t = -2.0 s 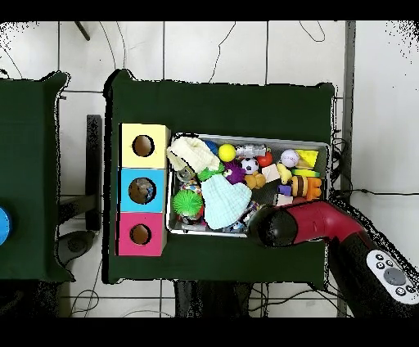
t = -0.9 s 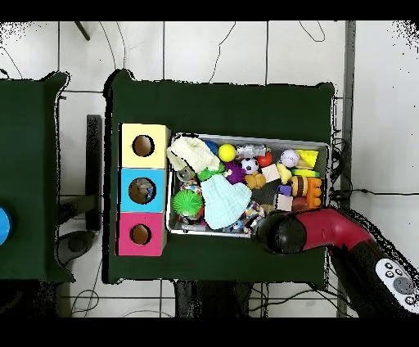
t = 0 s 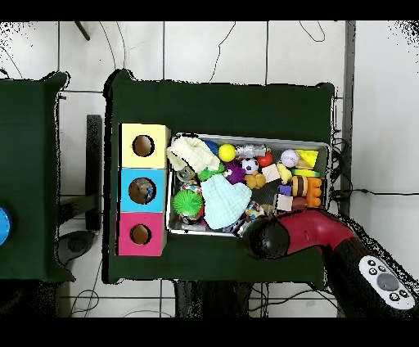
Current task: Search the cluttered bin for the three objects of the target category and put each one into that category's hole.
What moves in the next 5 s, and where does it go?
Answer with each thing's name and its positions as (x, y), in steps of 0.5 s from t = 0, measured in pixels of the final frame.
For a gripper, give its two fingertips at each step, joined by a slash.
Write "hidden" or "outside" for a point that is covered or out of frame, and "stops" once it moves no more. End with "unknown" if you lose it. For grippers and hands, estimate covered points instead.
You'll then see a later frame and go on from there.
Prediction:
blue plastic bowl: (0, 226) (0, 226) (0, 226) (0, 227) (1, 230) (5, 232) (7, 232) stops
gripper: (251, 243)/(241, 235) (245, 242)/(236, 233) (242, 240)/(232, 232) (240, 241)/(230, 233) (237, 240)/(227, 232) (237, 238)/(227, 230) (241, 237)/(231, 229) (242, 237)/(232, 229) (242, 236)/(232, 228) (237, 233)/(227, 225) (234, 229)/(224, 221)

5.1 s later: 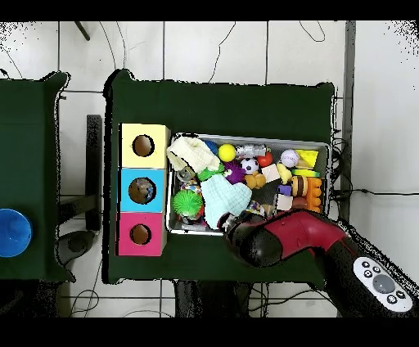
blue plastic bowl: (9, 232) (9, 246) (12, 242) (12, 240) hidden hidden hidden hidden hidden hidden hidden
gripper: (234, 228)/(224, 221) (236, 229)/(226, 222) (240, 233)/(230, 226) (242, 234)/(232, 228) (242, 233)/(231, 227) (240, 233)/(230, 227) (240, 233)/(230, 227) (235, 229)/(235, 229) (235, 228)/(235, 228) (238, 226)/(238, 226) (246, 223)/(246, 223)

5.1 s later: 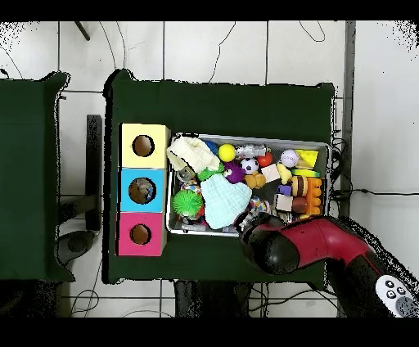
gripper: (247, 222)/(247, 222) (239, 227)/(239, 227) (226, 240)/(226, 240) (209, 242)/(209, 242) (193, 245)/(193, 245) (176, 242)/(176, 242) (147, 233)/(147, 233) (128, 227)/(128, 227) (134, 221)/(134, 221) (139, 213)/(139, 213) (136, 202)/(136, 202)

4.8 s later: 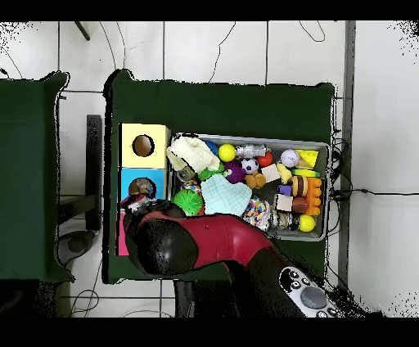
gripper: (137, 206)/(137, 206) (134, 201)/(134, 201) (137, 205)/(137, 205) (139, 208)/(139, 208) (139, 209)/(139, 209) (138, 209)/(138, 209) (137, 208)/(137, 208) (134, 207)/(134, 207) (131, 204)/(131, 204) (130, 202)/(130, 202) (131, 205)/(131, 205)

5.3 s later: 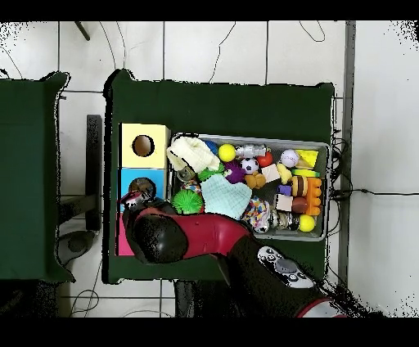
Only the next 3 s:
gripper: (133, 202)/(133, 202) (137, 198)/(137, 198) (140, 198)/(140, 198) (144, 202)/(138, 193) (146, 205)/(140, 194) (160, 197)/(154, 185) (170, 192)/(164, 180)

